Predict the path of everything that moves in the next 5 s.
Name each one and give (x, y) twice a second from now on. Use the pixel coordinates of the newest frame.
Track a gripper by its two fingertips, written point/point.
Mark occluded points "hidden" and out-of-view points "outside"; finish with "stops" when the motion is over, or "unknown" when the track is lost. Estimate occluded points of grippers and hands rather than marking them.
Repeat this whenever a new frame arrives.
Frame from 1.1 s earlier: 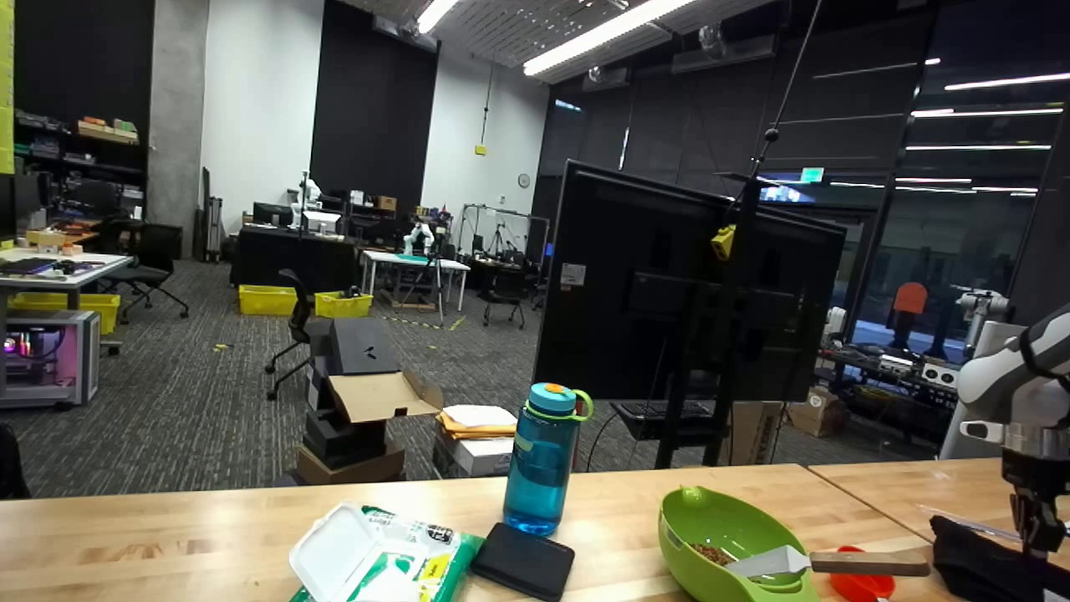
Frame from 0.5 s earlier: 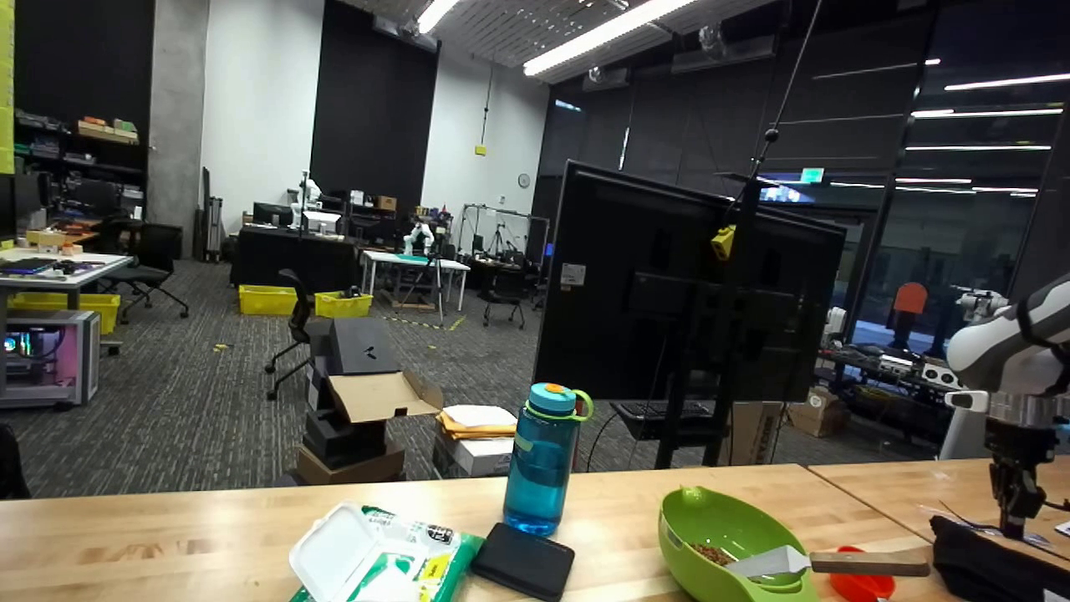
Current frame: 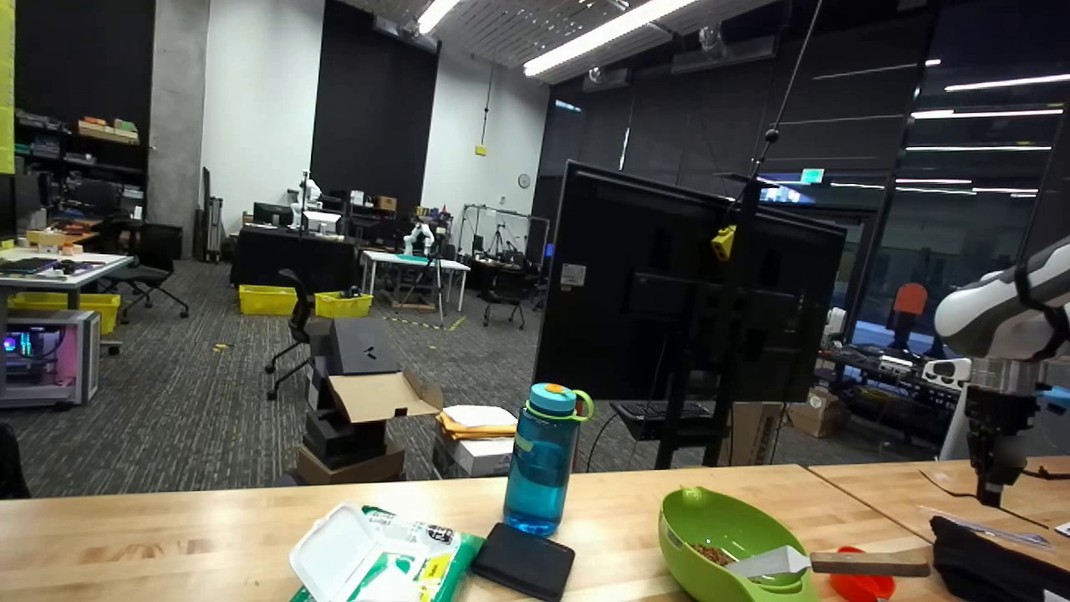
black plastic fork: (981, 500) (947, 486) (900, 488) (870, 494) (845, 501) (811, 518) (784, 533) (790, 524) (787, 523) (780, 531) (772, 543)
gripper: (987, 502)/(989, 505) (950, 486)/(952, 488) (902, 491)/(906, 493) (880, 500)/(884, 503) (851, 503)/(855, 506) (818, 520)/(822, 524) (792, 533)/(795, 538) (796, 522)/(799, 527) (795, 518)/(798, 523) (786, 526)/(789, 531) (778, 518)/(792, 541)

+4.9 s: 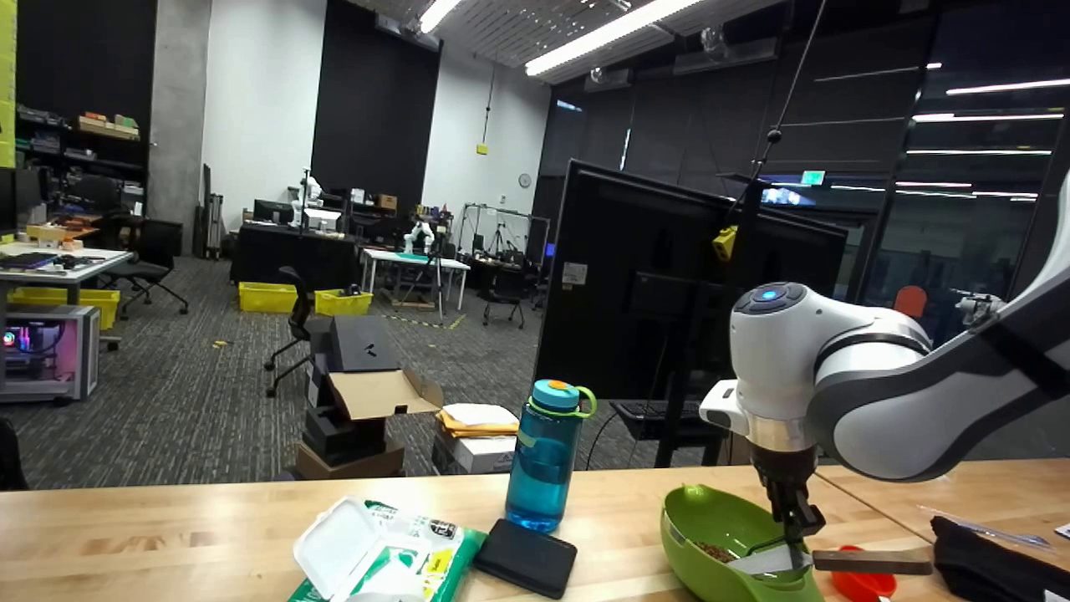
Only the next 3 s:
gripper: (779, 520)/(791, 539) (768, 500)/(796, 547) (782, 473)/(807, 525) (821, 458)/(841, 509) (873, 468)/(884, 517) (934, 479)/(930, 522) (997, 492)/(974, 531)

